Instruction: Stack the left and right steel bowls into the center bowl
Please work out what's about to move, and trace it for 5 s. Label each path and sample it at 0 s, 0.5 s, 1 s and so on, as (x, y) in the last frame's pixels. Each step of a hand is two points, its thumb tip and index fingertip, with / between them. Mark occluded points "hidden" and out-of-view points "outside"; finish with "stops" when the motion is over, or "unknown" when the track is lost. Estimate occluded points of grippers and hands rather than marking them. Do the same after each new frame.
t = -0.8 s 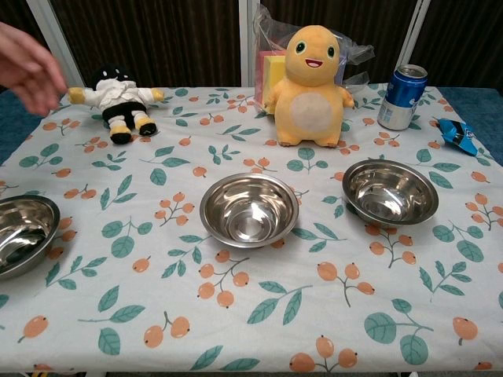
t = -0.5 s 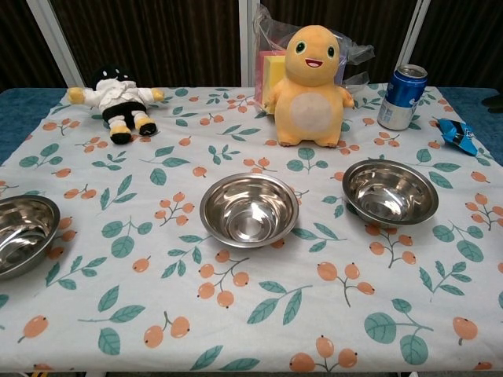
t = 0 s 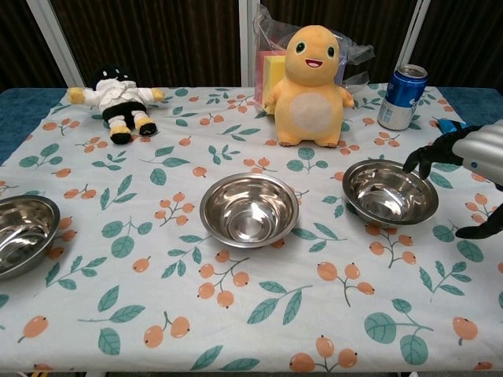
steel bowl: (390, 193) (390, 193) (389, 187) (383, 163) (321, 164) (245, 191) (238, 215) stops
steel bowl: (7, 237) (7, 237) (7, 237) (7, 237) (7, 237) (7, 237) (7, 237) (7, 237) (6, 237) (5, 236) (2, 228)
steel bowl: (249, 210) (249, 210) (249, 210) (249, 210) (249, 210) (249, 210) (238, 218) stops
left robot hand: outside outside outside outside outside outside outside (0, 265)/(32, 207) (0, 272)/(23, 229) (0, 276)/(13, 248) (2, 267)/(3, 249)
right robot hand: (456, 233)/(405, 170) (411, 231)/(379, 195) (386, 224)/(391, 211) (372, 202)/(386, 192) (317, 206)/(325, 197) (268, 224)/(251, 205) (322, 204)/(240, 120) (421, 110)/(369, 0) (430, 119)/(371, 7) (437, 126)/(373, 14) (439, 125)/(378, 15)

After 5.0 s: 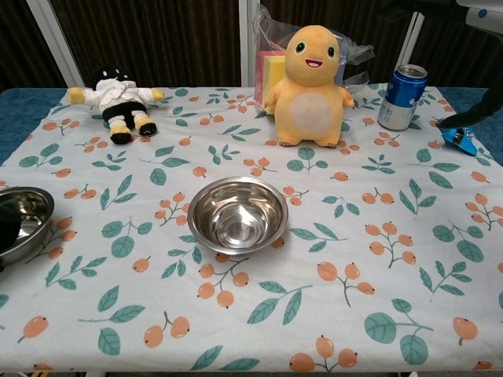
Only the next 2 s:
steel bowl: (2, 228) (5, 211) (110, 174) (191, 169) (234, 197)
left robot hand: (2, 267)/(3, 249) (8, 255)/(0, 241) (111, 220)/(97, 209) (186, 217)/(171, 207) (226, 237)/(216, 219)
right robot hand: (439, 125)/(378, 15) (442, 116)/(383, 3) (461, 72)/(418, 1) (479, 52)/(444, 0) outside

